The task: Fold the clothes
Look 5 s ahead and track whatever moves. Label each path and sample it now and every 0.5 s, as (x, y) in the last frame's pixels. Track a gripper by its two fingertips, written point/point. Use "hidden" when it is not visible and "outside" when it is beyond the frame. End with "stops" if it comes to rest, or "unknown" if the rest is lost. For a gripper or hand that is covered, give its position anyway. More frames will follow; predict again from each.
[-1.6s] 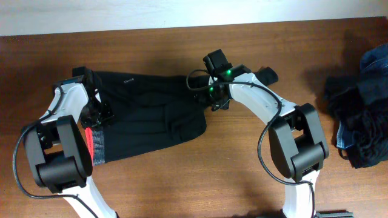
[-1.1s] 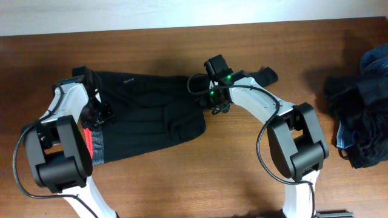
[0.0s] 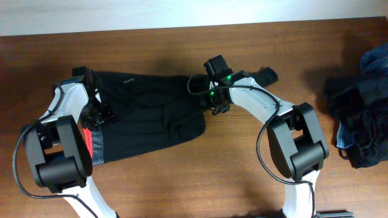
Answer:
black leggings with red and grey waistband: (149, 111) (154, 112) (160, 112) (165, 112) (170, 111) stops
robot's left gripper: (101, 129)/(112, 124) (101, 129)/(112, 124) (101, 129)/(112, 124) (101, 129)/(112, 124) (101, 129)/(112, 124) (101, 129)/(112, 124) (100, 129)/(112, 123) (93, 108)/(107, 101) (81, 84)/(97, 76) (94, 103)/(108, 95) (101, 106)/(115, 99)
robot's right gripper: (198, 104)/(210, 107) (203, 106)/(203, 106) (253, 87)/(253, 87) (292, 93)/(293, 93) (305, 91)/(307, 92) (309, 88)/(320, 92) (303, 89)/(304, 89) (289, 80)/(306, 85) (282, 67)/(309, 73) (264, 61)/(289, 64) (258, 60)/(279, 58)

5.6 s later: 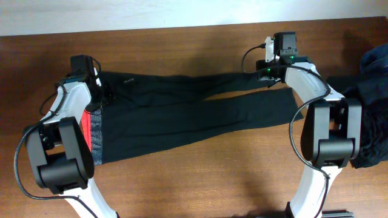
robot's left gripper: (101, 104)/(114, 97) (102, 105)/(115, 98) (101, 104)/(115, 97) (101, 104)/(115, 97) (101, 104)/(114, 97) (101, 104)/(114, 97) (97, 104)/(121, 93) stops
robot's right gripper: (257, 71)/(269, 70) (260, 75)/(271, 74) (280, 78)/(294, 78) (282, 67)/(307, 69) (283, 46)/(307, 48) (276, 44)/(300, 45) (270, 59)/(294, 60) (275, 59)/(302, 60) (276, 70)/(304, 72) stops

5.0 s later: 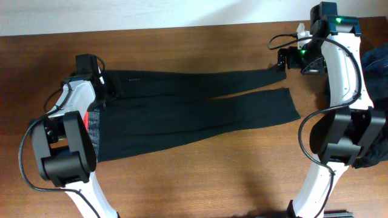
robot's left gripper: (97, 104)/(121, 93) (96, 101)/(119, 90) (100, 90)/(123, 77) (59, 59)/(90, 43) (65, 69)/(94, 53) stops
robot's right gripper: (276, 70)/(304, 72) (276, 70)/(303, 72) (276, 70)/(303, 72) (276, 70)/(303, 72) (276, 70)/(303, 72) (276, 70)/(303, 72) (276, 70)/(303, 72) (276, 70)/(303, 72) (276, 70)/(303, 72) (276, 63)/(304, 64) (276, 61)/(303, 63)

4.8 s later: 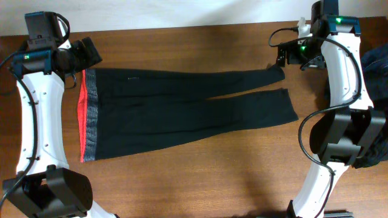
robot's left gripper: (65, 69)/(94, 53) (64, 66)/(93, 51) (56, 64)/(86, 49) (77, 74)/(95, 66) (73, 71)/(90, 62) (79, 76)/(95, 68) (79, 75)/(95, 67) (80, 75)/(94, 68) (84, 78)/(95, 72) (89, 74)/(89, 74) (83, 61)/(84, 61)
robot's right gripper: (276, 63)/(303, 65) (275, 62)/(303, 64) (275, 62)/(301, 63) (276, 47)/(302, 48) (269, 56)/(292, 56) (264, 60)/(287, 60) (262, 69)/(284, 68) (263, 71)/(285, 70) (263, 71)/(285, 70) (274, 70)/(274, 70) (275, 65)/(275, 65)

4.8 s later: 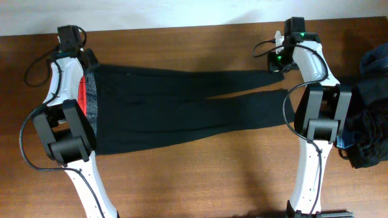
black leggings with red and grey waistband: (167, 108) (167, 105) (167, 102) (169, 104) (171, 106) (173, 109) (176, 110) (178, 112) (180, 114) stops
robot's left gripper: (85, 65)/(85, 65) (82, 59)/(82, 59) (81, 59)/(81, 59) (81, 59)/(81, 59) (83, 73)/(83, 73) (82, 74)/(82, 74) (86, 87)/(86, 87) (89, 93)/(89, 93) (90, 97)/(90, 97) (96, 113)/(96, 113) (95, 123)/(95, 123)
robot's right gripper: (274, 69)/(274, 69) (276, 63)/(276, 63) (276, 57)/(276, 57) (277, 57)/(277, 57) (280, 57)/(280, 57) (280, 64)/(281, 64) (281, 72)/(281, 72) (290, 74)/(290, 74) (292, 75)/(292, 75) (288, 86)/(288, 86) (286, 102)/(287, 102)

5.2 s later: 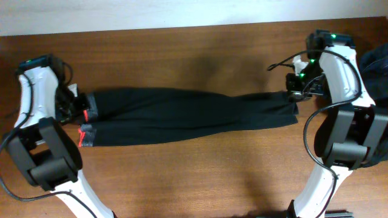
robot's left gripper: (86, 125)/(87, 125) (85, 125)/(85, 125) (76, 133)/(96, 122) (72, 101)/(88, 91) (115, 99)/(115, 99) (115, 110)/(115, 110) (100, 102)/(100, 102) (95, 97)/(95, 97) (98, 89)/(98, 89) (105, 84)/(105, 84) (110, 111)/(110, 111)
robot's right gripper: (290, 101)/(291, 101) (299, 100)/(299, 100) (288, 103)/(306, 106) (285, 86)/(311, 92) (271, 86)/(272, 86) (256, 103)/(256, 103) (255, 105)/(255, 105) (254, 103)/(255, 103) (248, 103)/(260, 103) (247, 108)/(260, 108) (250, 119)/(263, 118)

